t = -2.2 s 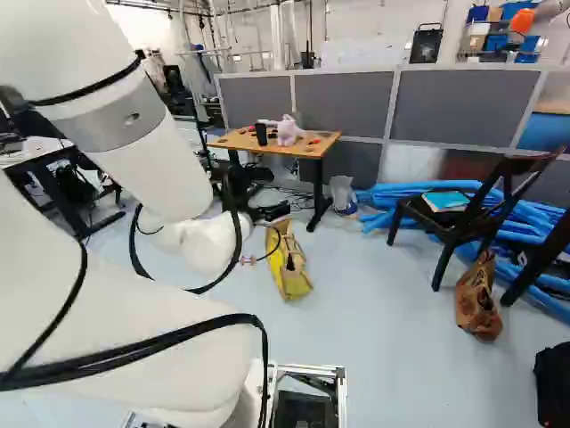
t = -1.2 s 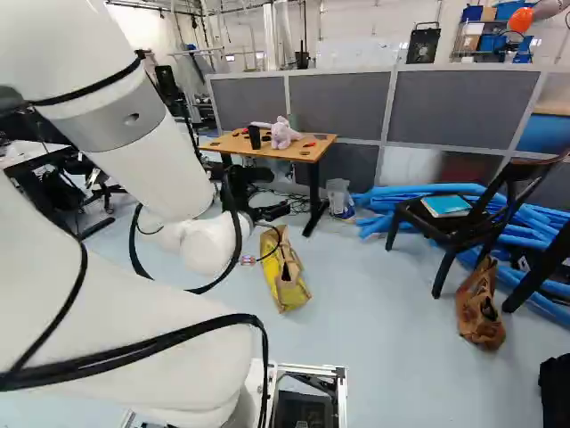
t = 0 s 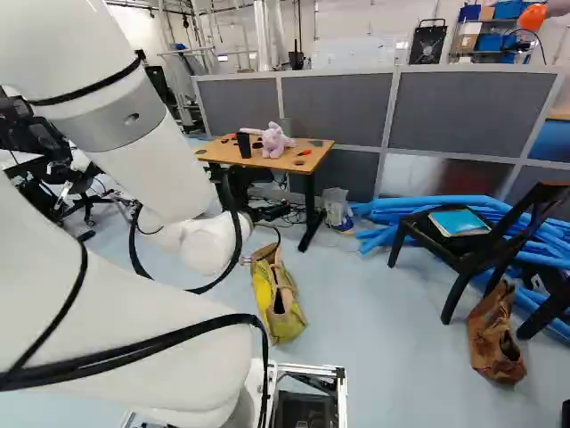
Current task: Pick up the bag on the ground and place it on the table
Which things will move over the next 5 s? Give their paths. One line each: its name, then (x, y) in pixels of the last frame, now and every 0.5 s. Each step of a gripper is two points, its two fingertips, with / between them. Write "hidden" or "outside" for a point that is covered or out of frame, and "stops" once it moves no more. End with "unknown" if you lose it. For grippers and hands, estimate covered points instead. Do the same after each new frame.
burlap tote bag with yellow lemon print: (277, 293) (275, 303) (272, 312) stops
black two-finger gripper: (228, 217)/(289, 208) (228, 217)/(289, 208) (228, 217)/(289, 208) (228, 216)/(288, 207) (228, 215)/(284, 206) (226, 213)/(280, 204) (225, 218)/(276, 209) (227, 225)/(275, 216) (230, 235)/(276, 226) (233, 246)/(276, 236) (235, 255)/(277, 246)

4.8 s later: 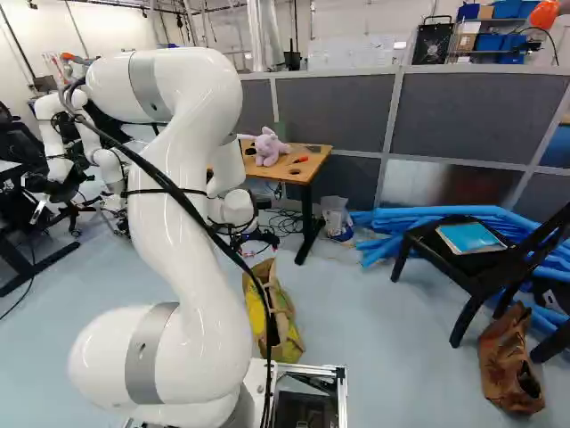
black two-finger gripper: (234, 252)/(277, 243) (236, 260)/(278, 250) (239, 266)/(279, 256) (240, 272)/(279, 260) (242, 277)/(280, 265) (244, 283)/(280, 269) (245, 288)/(281, 275) (247, 292)/(282, 279) (249, 296)/(281, 284) (254, 300)/(277, 292) (261, 300)/(270, 297)

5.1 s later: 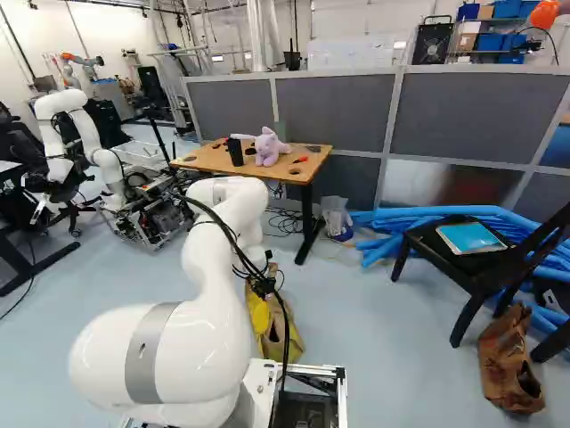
burlap tote bag with yellow lemon print: (272, 314) (272, 313) (271, 310) (270, 305) (269, 300) (268, 295) (267, 291) (266, 286) (265, 279) (264, 273) (263, 268)
black two-finger gripper: (263, 300)/(268, 298) (261, 296)/(267, 294) (260, 291)/(266, 289) (259, 286)/(264, 284) (258, 282)/(264, 280) (258, 277)/(263, 276) (256, 272)/(261, 270) (254, 267)/(260, 266) (252, 262)/(258, 260) (251, 255)/(256, 254) (250, 251)/(256, 249)

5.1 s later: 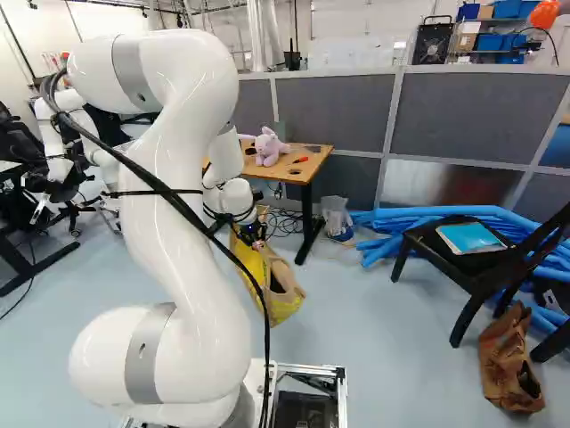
burlap tote bag with yellow lemon print: (263, 267) (261, 264) (261, 261) (259, 258) (257, 254) (255, 250) (253, 244) (251, 238) (250, 231) (252, 221) (252, 212)
black two-finger gripper: (249, 250)/(256, 248) (249, 245)/(255, 243) (248, 241)/(254, 239) (247, 236)/(253, 235) (245, 232)/(252, 230) (242, 227)/(251, 225) (240, 221)/(249, 219) (237, 214)/(248, 213) (237, 207)/(248, 205) (239, 198)/(250, 195) (240, 188)/(252, 184)

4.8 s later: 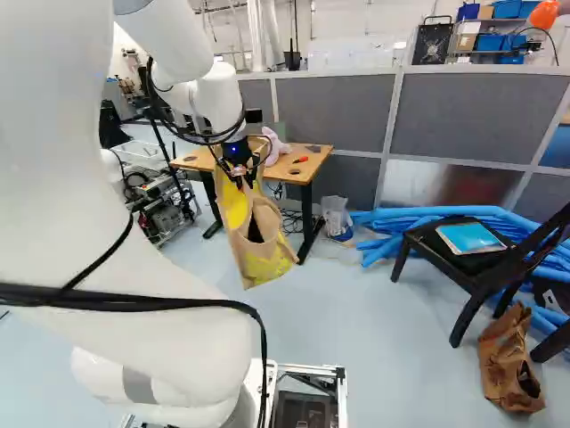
burlap tote bag with yellow lemon print: (252, 215) (253, 208) (251, 203) (250, 199) stops
black two-finger gripper: (240, 192)/(251, 188) (240, 182)/(252, 178) (238, 174)/(250, 170) (237, 167)/(250, 163) (237, 163)/(250, 157) (237, 158)/(250, 152) stops

